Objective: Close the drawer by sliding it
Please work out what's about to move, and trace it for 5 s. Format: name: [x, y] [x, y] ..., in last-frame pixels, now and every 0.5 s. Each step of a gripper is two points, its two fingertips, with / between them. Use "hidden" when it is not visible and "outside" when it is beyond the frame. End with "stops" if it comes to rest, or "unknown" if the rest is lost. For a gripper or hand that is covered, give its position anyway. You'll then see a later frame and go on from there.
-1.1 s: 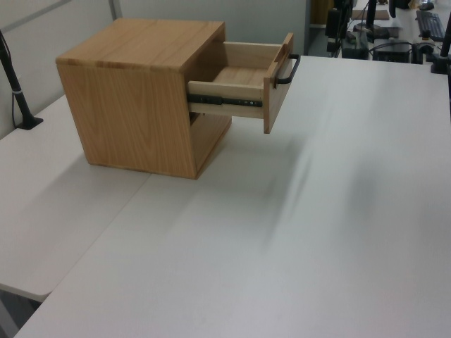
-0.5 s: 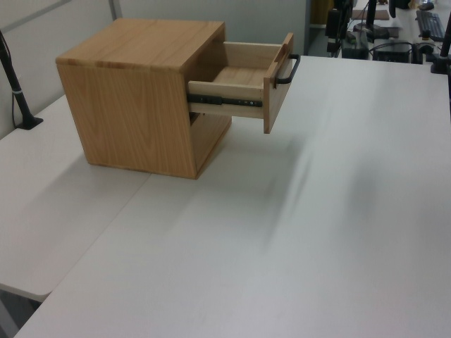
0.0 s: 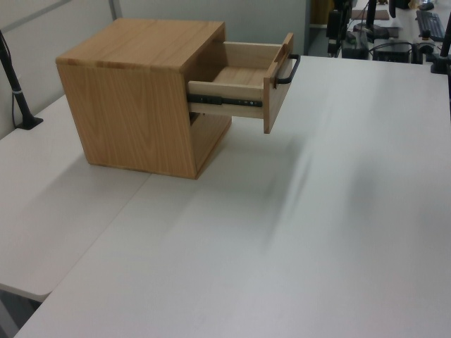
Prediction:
wooden drawer with black handle: [238, 80] [238, 80] [236, 80] [223, 79] [197, 77] [177, 75] [166, 74] stops
gripper: [340, 40]/[332, 53] [338, 51]/[333, 62] [305, 77]/[303, 78] [286, 81]/[286, 81] [258, 70]/[258, 70] [235, 65]/[235, 65] [225, 65]/[225, 65] [223, 63]/[223, 63] [252, 63]/[252, 63] [319, 54]/[317, 55] [349, 52]/[337, 62]

